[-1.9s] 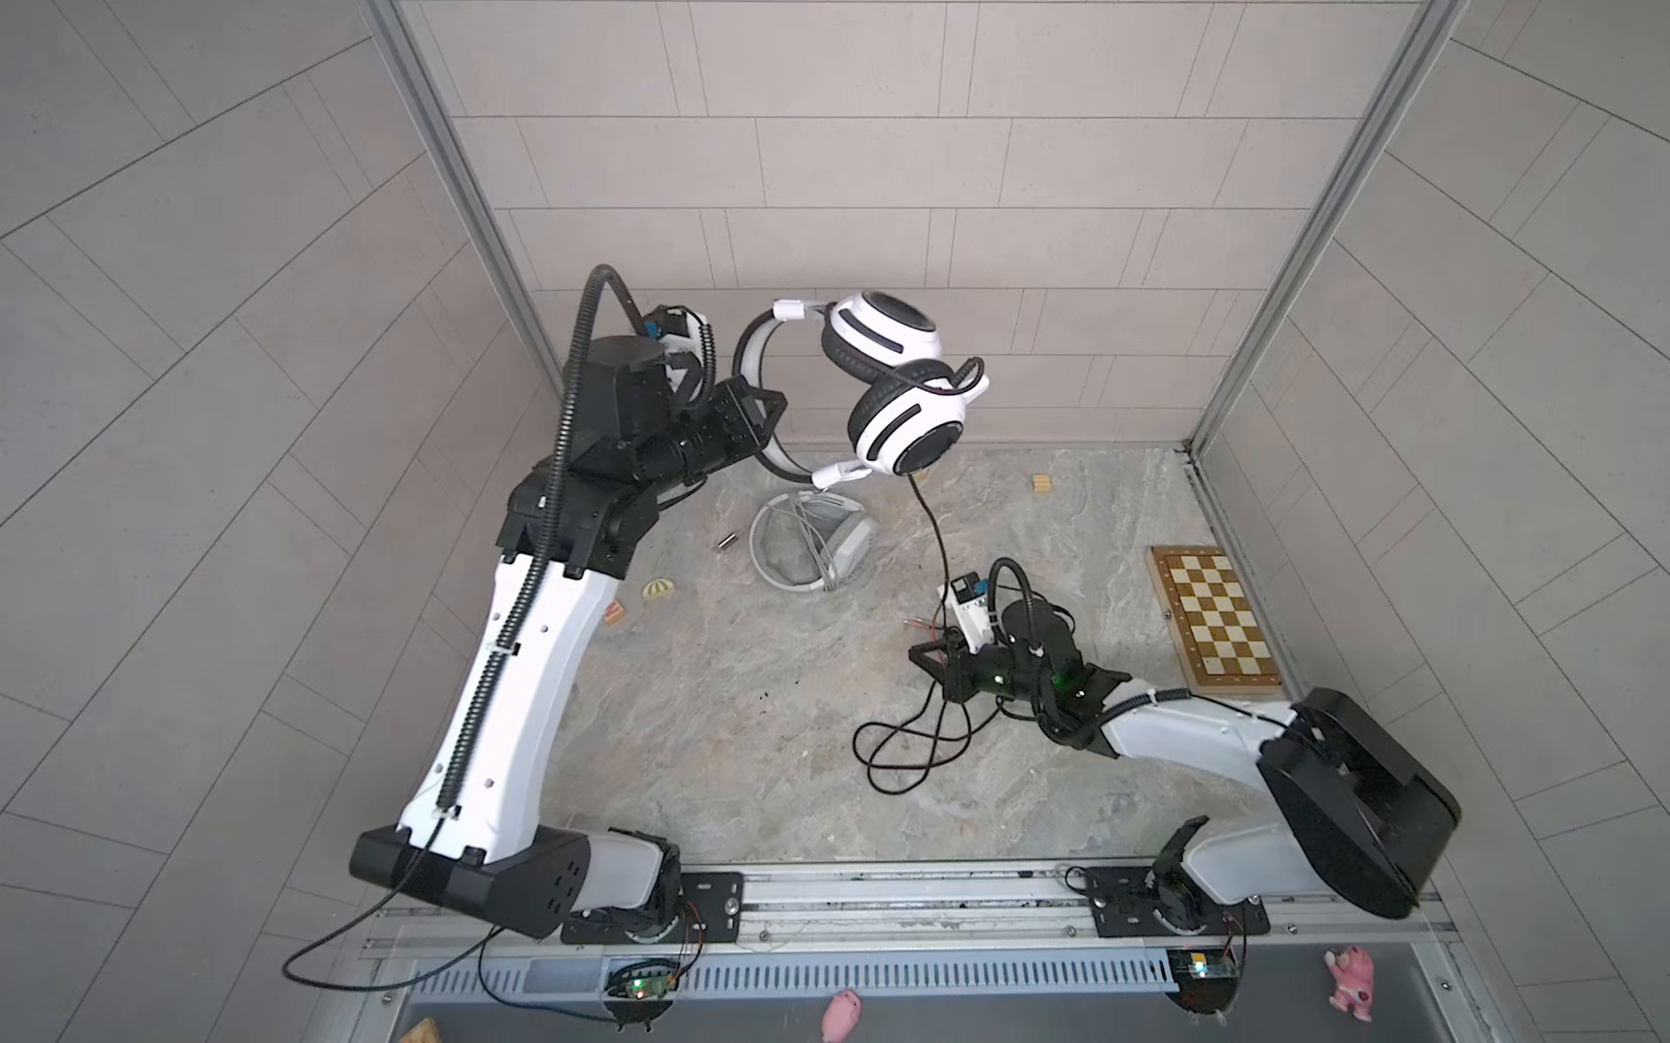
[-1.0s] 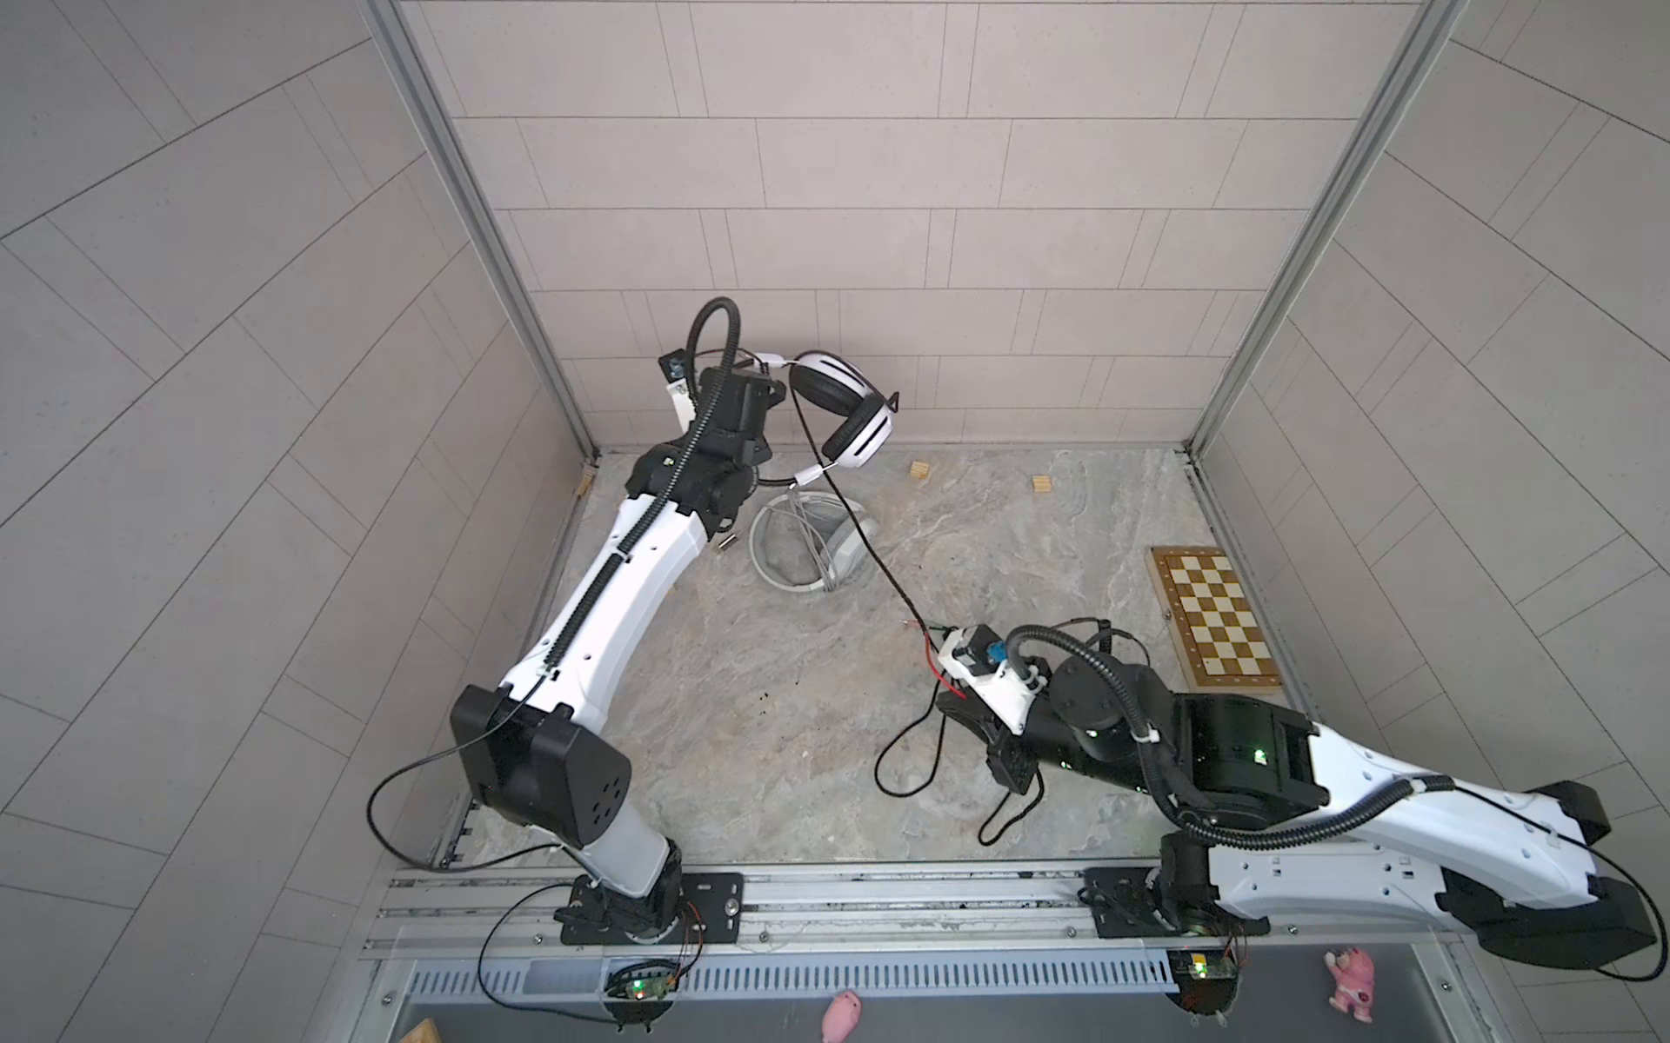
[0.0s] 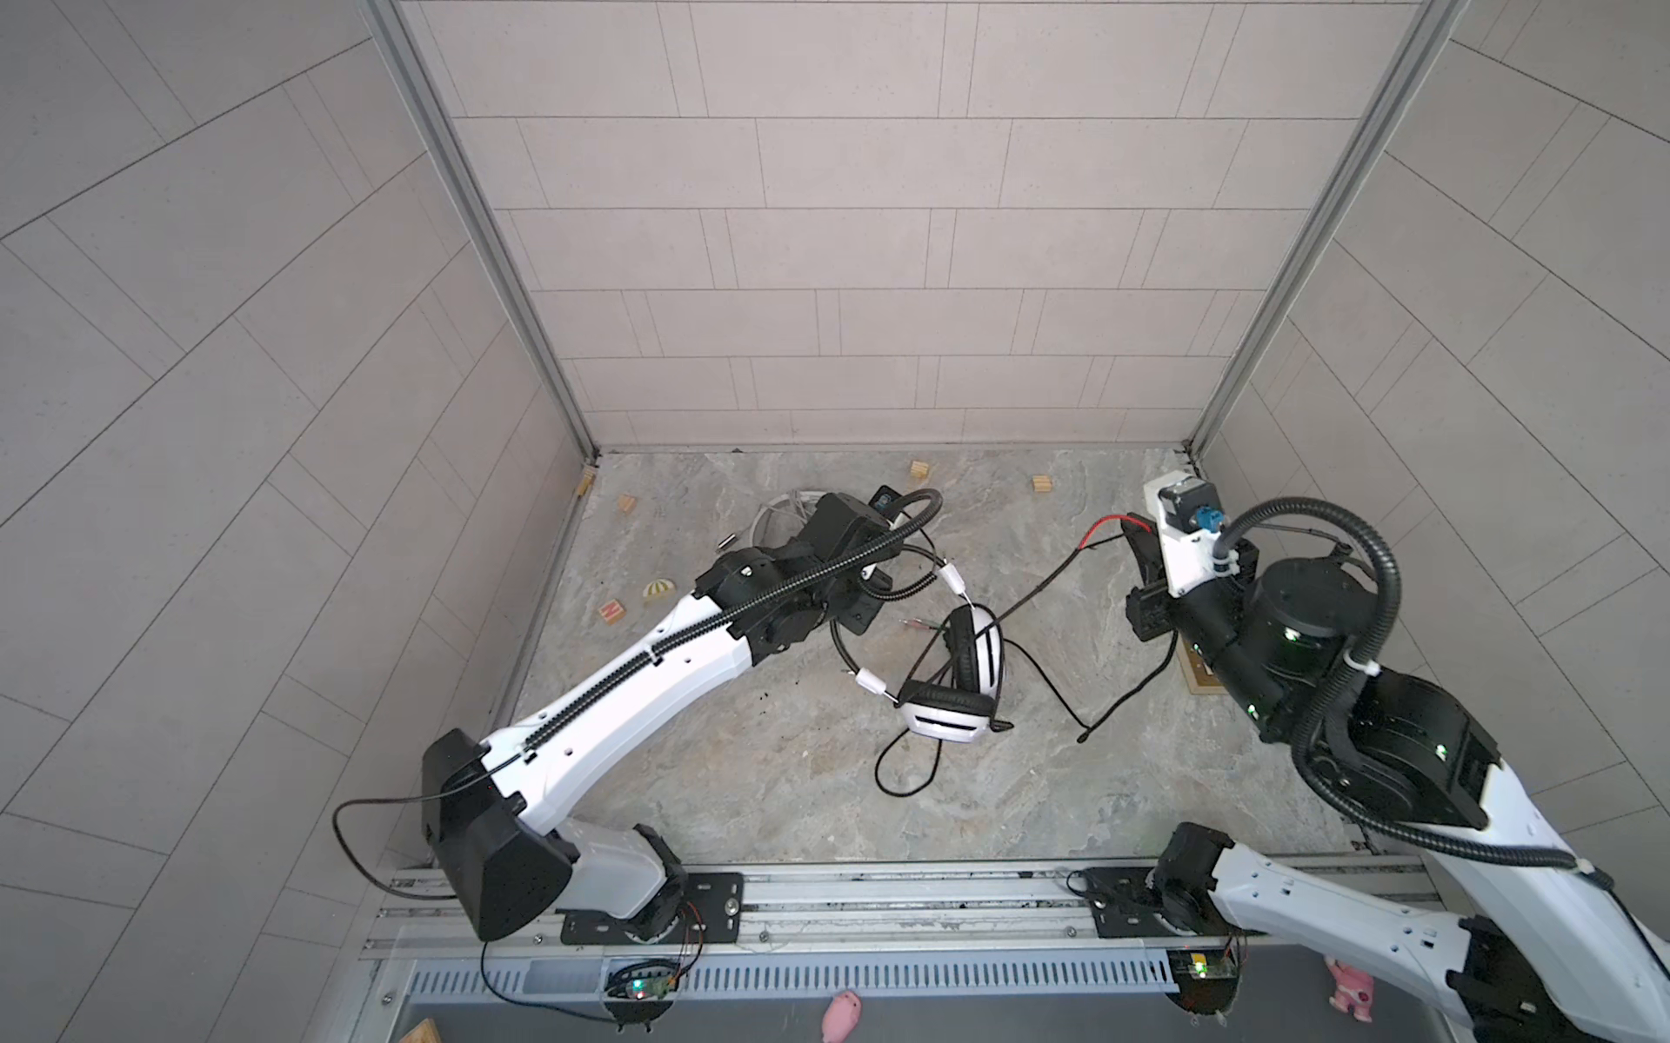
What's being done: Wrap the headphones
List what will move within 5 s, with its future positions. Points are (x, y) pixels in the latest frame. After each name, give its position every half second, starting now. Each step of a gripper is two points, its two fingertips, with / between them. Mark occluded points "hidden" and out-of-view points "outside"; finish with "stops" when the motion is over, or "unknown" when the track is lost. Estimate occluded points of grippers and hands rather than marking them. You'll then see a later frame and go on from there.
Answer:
black and white wired headphones: (934, 657) (938, 685) (971, 654) (1010, 600) (1016, 561) (972, 476) (897, 406) (903, 458) (925, 544) (945, 652) (945, 678)
left gripper: (879, 592)/(866, 605) (885, 605)/(868, 622) (906, 552)/(883, 572) (937, 511)/(911, 529) (935, 496)/(910, 515) (874, 446)/(854, 463) (811, 436)/(792, 447) (830, 471)/(815, 481) (862, 526)/(848, 536) (882, 587)/(866, 600) (882, 600)/(861, 618)
right gripper: (1125, 527)/(1127, 540) (1072, 536)/(1077, 547) (1028, 591)/(1032, 602) (972, 603)/(975, 613) (932, 581)/(935, 591) (913, 622)/(918, 632) (913, 679)/(916, 690) (937, 644)/(942, 654) (963, 573)/(968, 584) (994, 524)/(999, 535) (978, 548)/(981, 558)

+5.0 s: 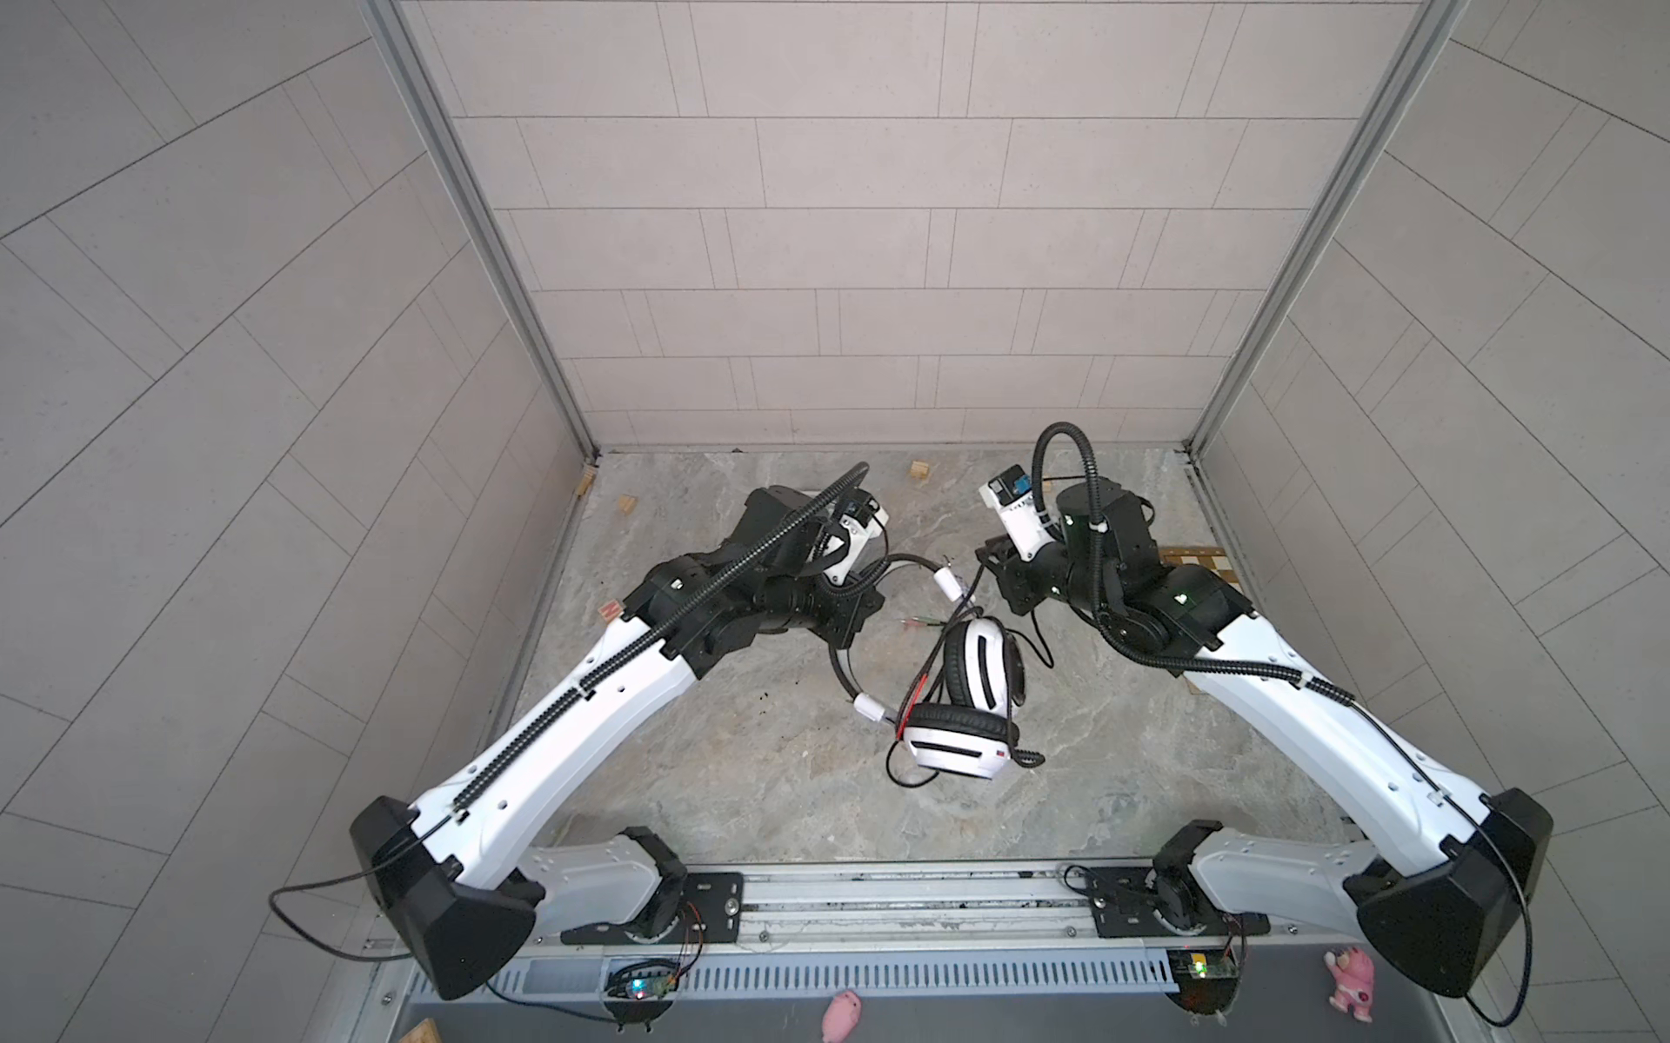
black and white wired headphones: (945, 678) (965, 647) (964, 565) (928, 454) (878, 403) (861, 453) (893, 517) (911, 614) (918, 665) (936, 671) (952, 632)
left gripper: (882, 600)/(861, 618) (903, 561)/(879, 579) (900, 507)/(877, 524) (861, 438)/(839, 455) (788, 433)/(773, 448) (791, 472)/(778, 482) (828, 507)/(817, 518) (852, 560)/(838, 573) (868, 586)/(849, 603) (889, 574)/(867, 592) (899, 525)/(876, 545)
right gripper: (978, 548)/(981, 558) (971, 571)/(973, 581) (959, 587)/(962, 597) (913, 591)/(918, 602) (920, 654)/(923, 665) (950, 662)/(955, 673) (950, 619)/(955, 630) (989, 554)/(994, 564) (981, 572)/(987, 582) (974, 584)/(978, 595) (958, 609)/(960, 619)

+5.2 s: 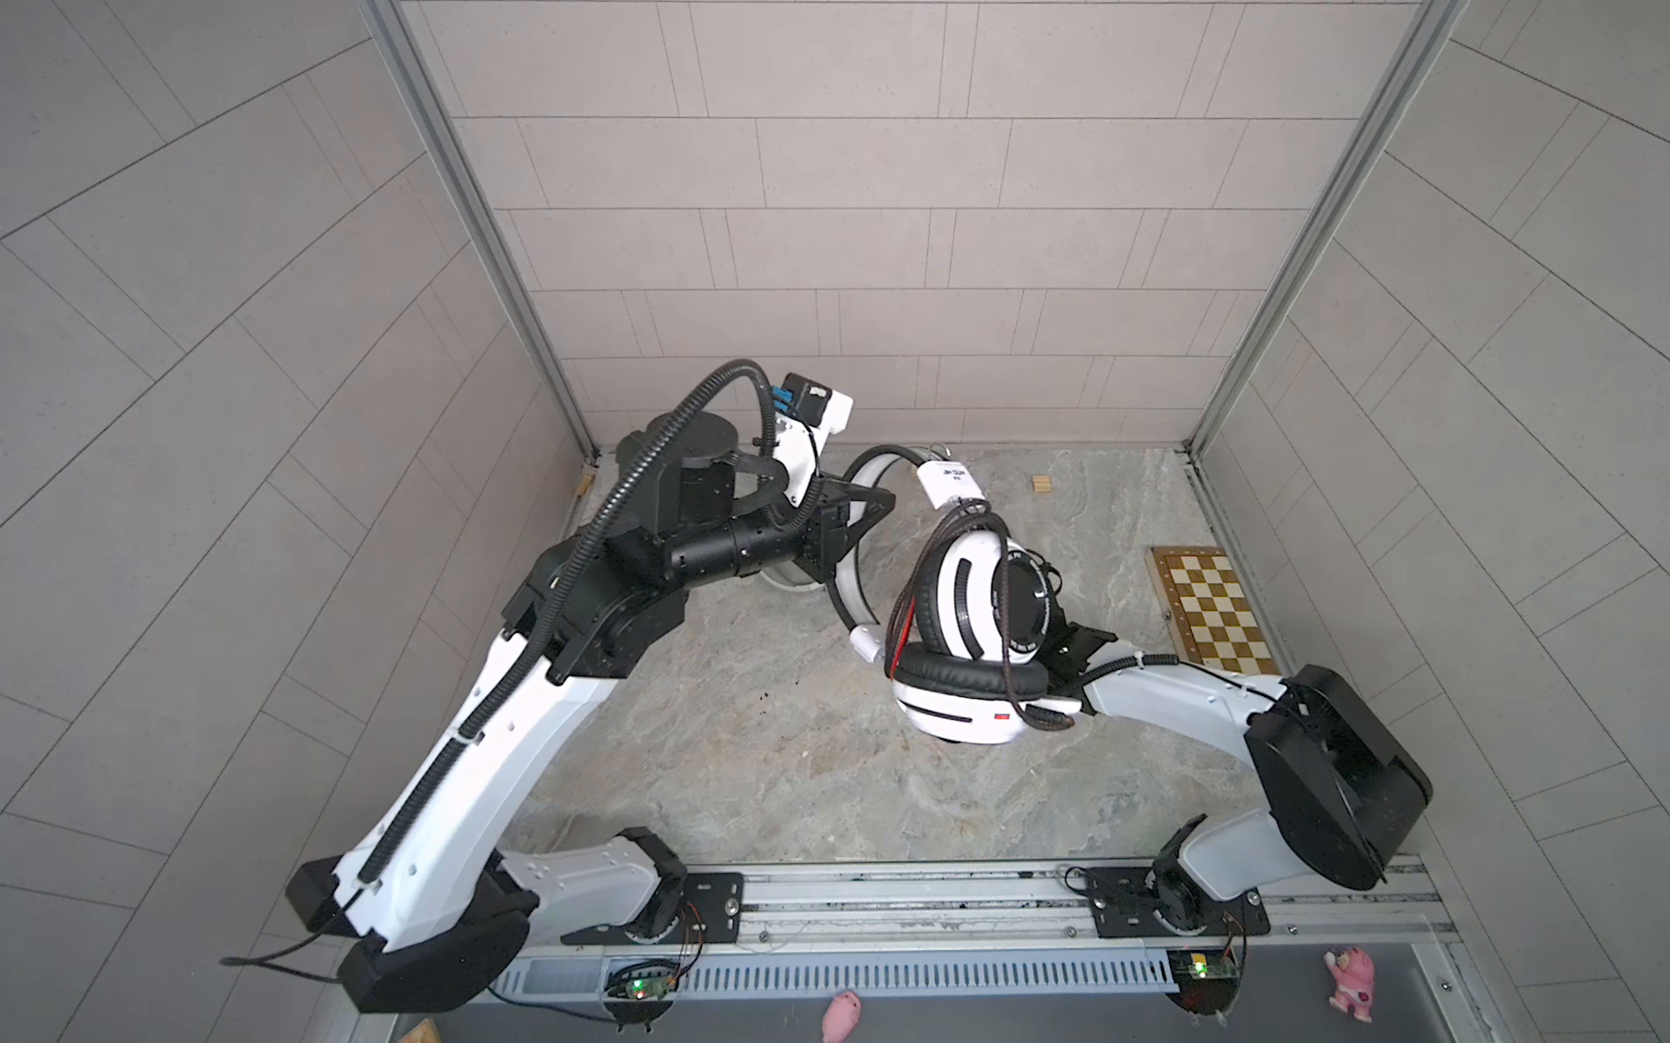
black and white wired headphones: (955, 608) (894, 523) (828, 441) (856, 500) (922, 608) (941, 675) (963, 693) (973, 649) (966, 576) (896, 448) (887, 484)
left gripper: (895, 498)/(872, 519) (829, 477)/(810, 494) (761, 461)/(747, 472) (804, 511)/(793, 521) (873, 584)/(860, 596) (891, 602)/(874, 617) (910, 590)/(888, 608) (912, 551)/(889, 569) (895, 506)/(873, 524) (807, 476)/(791, 486) (817, 494)/(801, 505)
right gripper: (945, 628)/(947, 639) (942, 648)/(946, 659) (944, 670)/(949, 680) (958, 646)/(963, 656) (1038, 554)/(1042, 565) (1036, 534)/(1039, 544) (1002, 554)/(1005, 564) (984, 586)/(986, 596) (969, 620)/(971, 630) (937, 652)/(940, 663) (938, 686)/(943, 696)

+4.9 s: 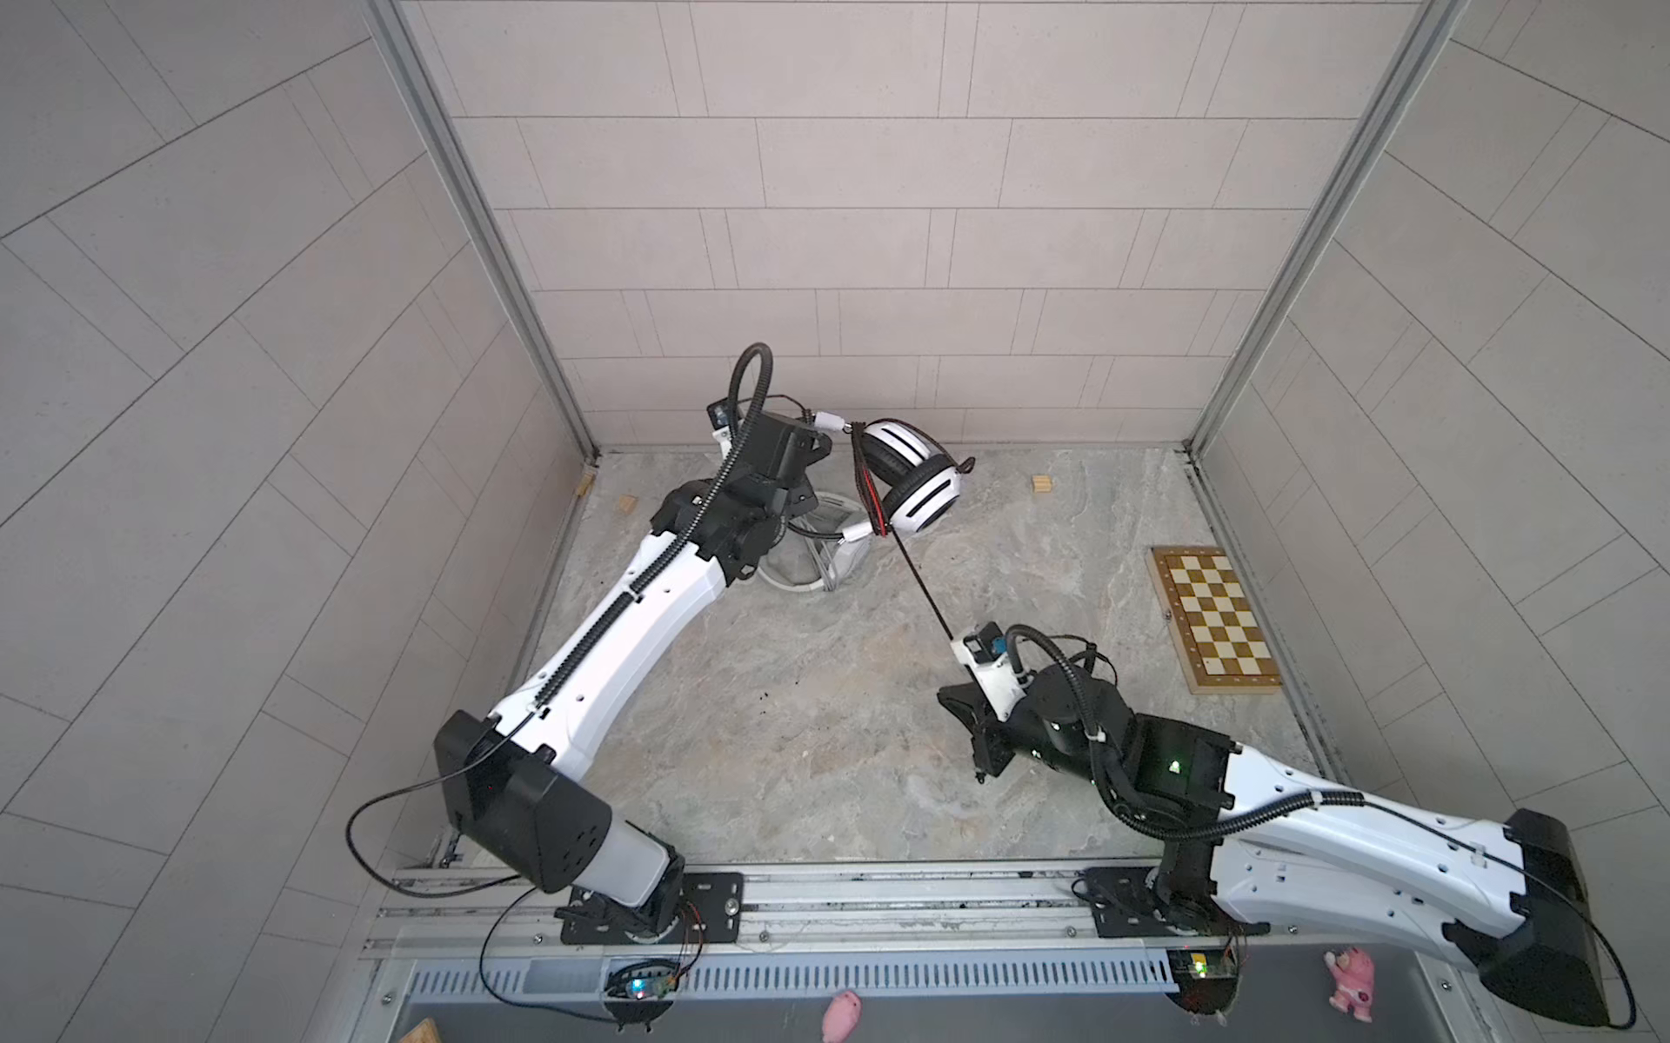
black and white wired headphones: (882, 475) (916, 545) (943, 618) (943, 626) (936, 633) (915, 656) (941, 681) (937, 685) (954, 703) (947, 635) (945, 582)
left gripper: (811, 488)/(796, 498) (851, 539)/(837, 549) (885, 589)/(872, 599) (883, 603)/(869, 615) (873, 619)/(857, 632) (846, 643)/(833, 656) (868, 632)/(852, 646) (868, 623)/(849, 641) (892, 616)/(869, 634) (872, 603)/(854, 617) (866, 590)/(851, 601)
right gripper: (937, 691)/(942, 701) (944, 652)/(947, 662) (959, 615)/(964, 626) (959, 614)/(964, 625) (966, 621)/(971, 631) (1003, 642)/(1008, 652) (1001, 626)/(1006, 636) (963, 609)/(965, 619) (962, 604)/(964, 614) (953, 634)/(956, 645) (954, 650)/(956, 661)

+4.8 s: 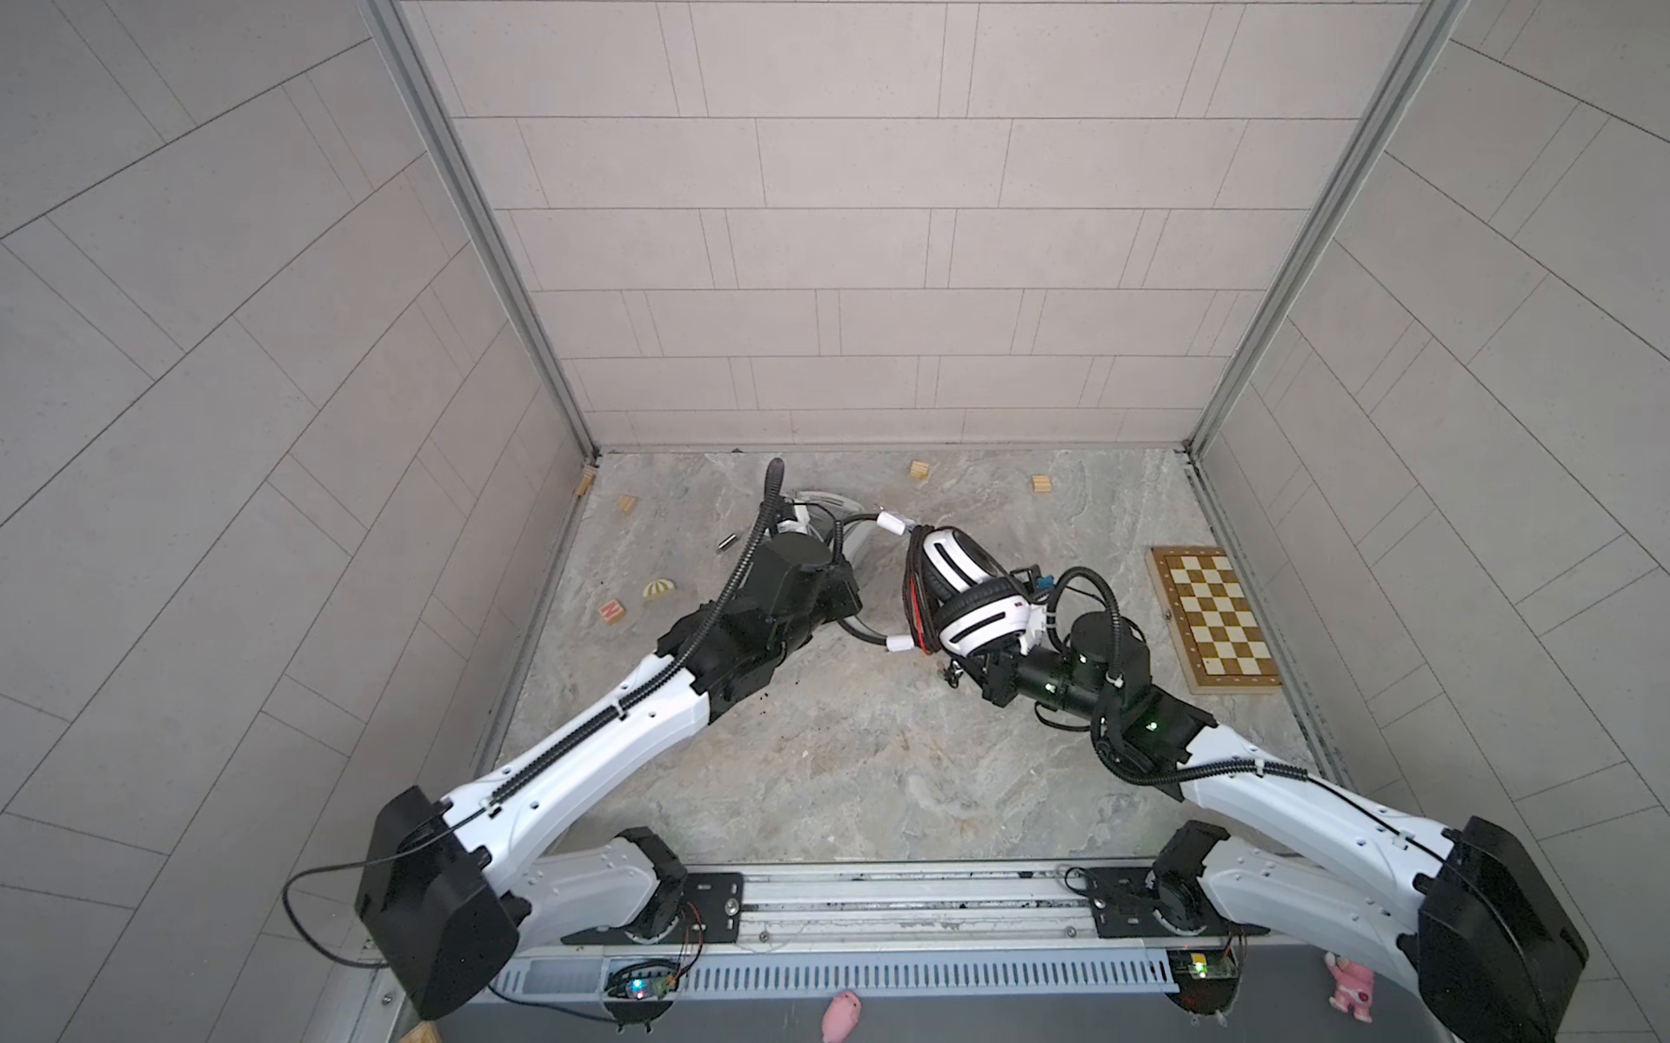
black and white wired headphones: (942, 589) (949, 569) (963, 572) (1018, 568) (1036, 587) (1015, 608) (1007, 595) stops
left gripper: (859, 595)/(843, 605) (881, 581)/(867, 592) (907, 587)/(894, 596) (948, 579)/(935, 588) (971, 595)/(958, 602) (952, 615)/(939, 621) (947, 608)/(924, 602) (939, 587)/(908, 581) (806, 602)/(783, 589) (618, 670)/(587, 654) (616, 662)/(592, 652)
right gripper: (947, 654)/(950, 665) (968, 640)/(968, 652) (1003, 637)/(1003, 650) (1072, 620)/(1069, 632) (1106, 613)/(1101, 623) (1099, 621)/(1093, 631) (1091, 628)/(1088, 641) (1091, 639)/(1093, 654) (1135, 595)/(1125, 618) (1127, 605)/(1119, 628) (1114, 613)/(1104, 634)

